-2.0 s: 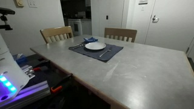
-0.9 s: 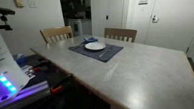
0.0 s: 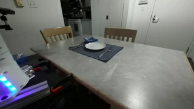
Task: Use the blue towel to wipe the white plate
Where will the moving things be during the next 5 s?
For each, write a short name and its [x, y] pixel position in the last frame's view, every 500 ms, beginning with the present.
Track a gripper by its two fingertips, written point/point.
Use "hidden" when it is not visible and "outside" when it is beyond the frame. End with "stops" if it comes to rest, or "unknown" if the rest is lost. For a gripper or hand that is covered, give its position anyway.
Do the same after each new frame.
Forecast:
gripper: [81, 15]/[74, 17] [82, 24]/[76, 25] [86, 29]/[82, 29] [86, 31]/[82, 30] [83, 36]/[82, 36] [87, 40]/[87, 38] [89, 40]/[90, 38] [89, 42]/[90, 39] [91, 39]/[91, 37] [89, 41]/[90, 38] [89, 42]/[90, 40]

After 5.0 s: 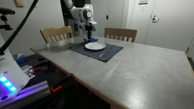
blue towel: [91, 40] [91, 38] [92, 36] [92, 34] [91, 38] [88, 42] [86, 44] [83, 46] [83, 47] [87, 46] [89, 45]
gripper: [89, 42]/[90, 40] [89, 39]/[89, 39] [89, 35]/[89, 35] [91, 31]/[91, 31] [90, 34]/[90, 34] [87, 40]/[87, 40] [84, 44]/[84, 44] [83, 47]/[83, 47] [83, 48]/[83, 48] [86, 45]/[87, 45] [88, 45]/[89, 45]

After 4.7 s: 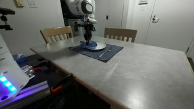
blue towel: [89, 45] [89, 45] [90, 45] [92, 45] [95, 45] [97, 44] [99, 44] [99, 45] [95, 46] [92, 46] [92, 45]
gripper: [88, 44]/[88, 44] [88, 45]/[89, 45] [89, 45]/[89, 45] [91, 45]/[92, 45] [94, 45]/[94, 44] [96, 44]/[96, 44] [98, 44]/[99, 44] [99, 45]/[99, 45] [94, 46]/[94, 46] [90, 46]/[90, 46] [92, 46]/[92, 45]

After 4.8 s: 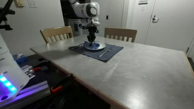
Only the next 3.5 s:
blue towel: [92, 45] [93, 46] [95, 46] [95, 45] [92, 45] [93, 43] [94, 38] [93, 36]
gripper: [91, 46]/[91, 46] [94, 45]/[94, 45] [96, 46]/[97, 45] [93, 47]/[93, 47] [90, 46]/[90, 46] [92, 43]/[92, 43] [93, 34]/[94, 34] [88, 36]/[88, 36]

